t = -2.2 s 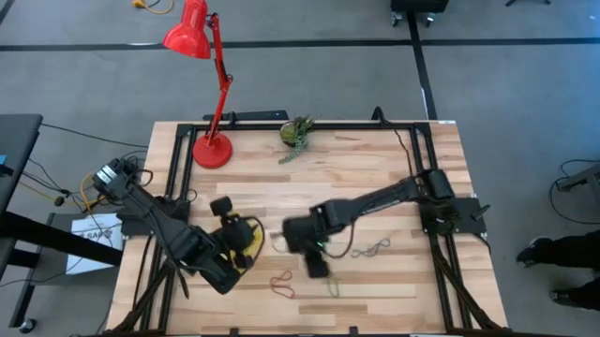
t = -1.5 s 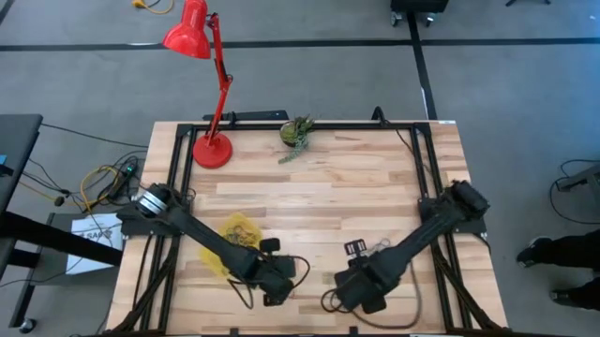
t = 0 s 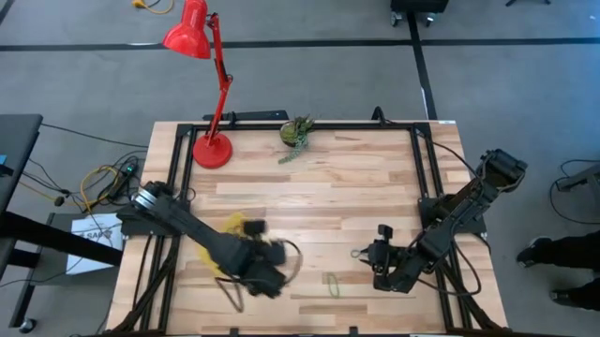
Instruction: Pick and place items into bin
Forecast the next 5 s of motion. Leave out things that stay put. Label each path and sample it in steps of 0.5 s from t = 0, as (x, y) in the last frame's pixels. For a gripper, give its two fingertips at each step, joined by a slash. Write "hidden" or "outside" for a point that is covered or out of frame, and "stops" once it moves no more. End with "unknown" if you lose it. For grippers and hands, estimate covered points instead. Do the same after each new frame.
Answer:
blue-gray rubber band: (370, 249) (370, 249) (370, 249) (370, 249) (370, 249) hidden hidden hidden hidden (306, 241) (309, 238)
robot's left gripper: (268, 256)/(268, 256) (234, 229)/(234, 230) (235, 239)/(236, 242) (256, 228)/(258, 232) (278, 221)/(281, 226) (280, 208)/(282, 213) (280, 196)/(283, 200) (280, 192)/(283, 195) (281, 194)/(285, 198) (297, 207)/(299, 211) (299, 230)/(299, 236)
robot's right gripper: (360, 260)/(361, 253) (362, 261)/(362, 254) (362, 262)/(362, 255) (357, 258)/(358, 251) (364, 257)/(365, 251) (364, 250)/(365, 244) (365, 257)/(366, 251) (360, 253)/(361, 246) (355, 249)/(355, 249) (313, 228)/(313, 227) (306, 232)/(306, 232)

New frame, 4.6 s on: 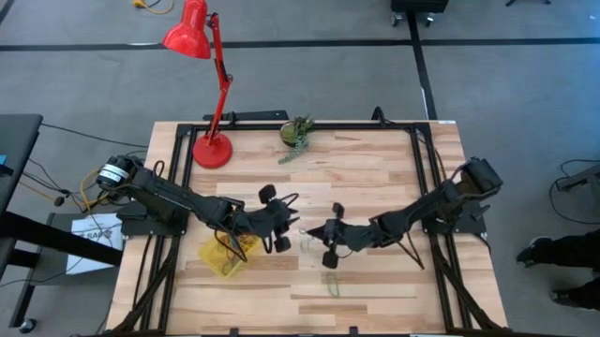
robot's left gripper: (298, 211)/(299, 215) (299, 228)/(299, 233) (299, 228)/(299, 233) (298, 227)/(299, 232) (298, 228)/(298, 229) (297, 222)/(297, 223) (266, 227)/(266, 227) (225, 232)/(225, 232) (217, 246)/(217, 246) (219, 240)/(221, 243) (234, 239)/(236, 244)

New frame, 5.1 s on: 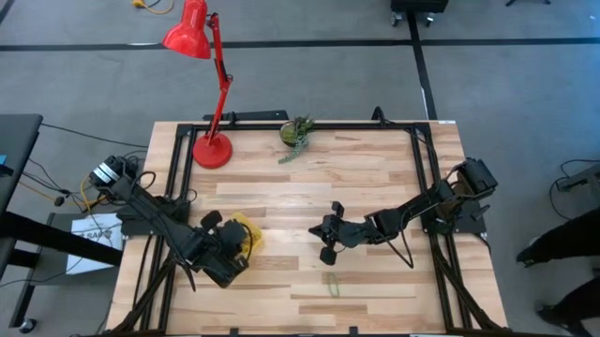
robot's left gripper: (239, 236)/(241, 241) (264, 233)/(267, 238) (267, 228)/(269, 233) (267, 228)/(269, 233) (267, 228)/(269, 233) (266, 228)/(269, 233) (267, 226)/(269, 231) (271, 214)/(273, 218) stops
robot's right gripper: (309, 230)/(309, 230) (311, 258)/(311, 257) (335, 270)/(335, 269) (332, 275)/(333, 272) (333, 281)/(334, 277) (329, 284)/(329, 280) (332, 281)/(334, 277) (327, 286)/(328, 282) (327, 284)/(327, 282) (323, 278)/(323, 277) (332, 285)/(333, 281)

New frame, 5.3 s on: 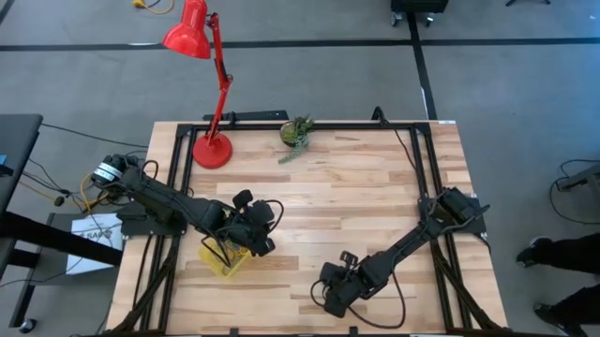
robot's right gripper: (329, 287)/(331, 282) (327, 284)/(328, 282) (326, 276)/(326, 276) (334, 283)/(335, 280) (331, 286)/(333, 281) (325, 286)/(326, 281) (320, 280)/(320, 279) (327, 279)/(328, 277) (330, 274)/(330, 270) stops

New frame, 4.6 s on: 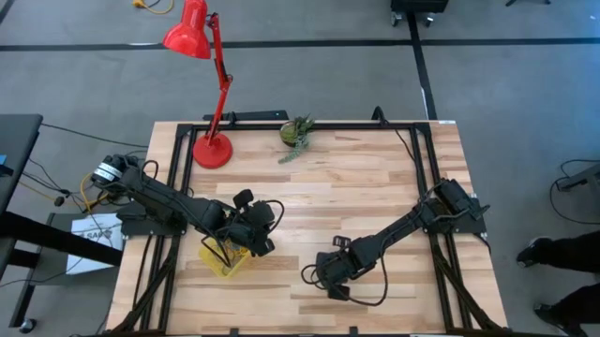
green rubber band: hidden hidden hidden hidden hidden hidden hidden (238, 235) (241, 235) (250, 231) (262, 218)
robot's left gripper: (271, 216)/(274, 221) (271, 216)/(274, 221) (271, 216)/(274, 221) (271, 216)/(274, 221) (271, 217)/(273, 222) (268, 215)/(270, 220) (229, 179)/(232, 184) (223, 171)/(227, 176) (230, 177)/(234, 182) (233, 180)/(237, 185) (234, 182)/(237, 187)
robot's right gripper: (332, 272)/(332, 268) (333, 272)/(333, 268) (327, 273)/(327, 264) (318, 273)/(317, 265) (320, 276)/(319, 269) (311, 268)/(311, 268) (257, 231)/(257, 230) (235, 228)/(235, 227) (238, 231)/(237, 225) (249, 228)/(249, 218) (274, 220)/(272, 212)

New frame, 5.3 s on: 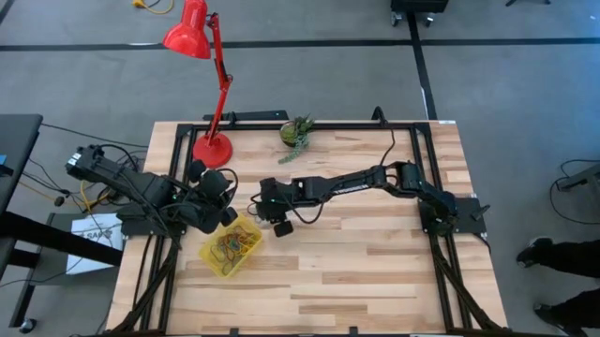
green rubber band: (262, 218) (262, 218) (262, 218) (262, 218) (262, 219) (263, 221) (257, 230) (249, 239) (242, 247) stops
robot's left gripper: (234, 181)/(237, 186) (234, 181)/(237, 186) (234, 181)/(237, 186) (234, 181)/(237, 186) (234, 181)/(237, 186) (234, 181)/(237, 186) (234, 181)/(237, 186) (235, 181)/(238, 186) (235, 181)/(238, 186) (236, 184)/(240, 189) (216, 177)/(220, 181)
robot's right gripper: (263, 217)/(260, 209) (262, 216)/(260, 208) (263, 217)/(261, 210) (264, 219)/(263, 212) (266, 225)/(265, 222) (265, 227)/(265, 227) (266, 216)/(266, 216) (249, 227)/(249, 227) (244, 240)/(244, 239) (250, 232)/(248, 225) (290, 213)/(290, 205)

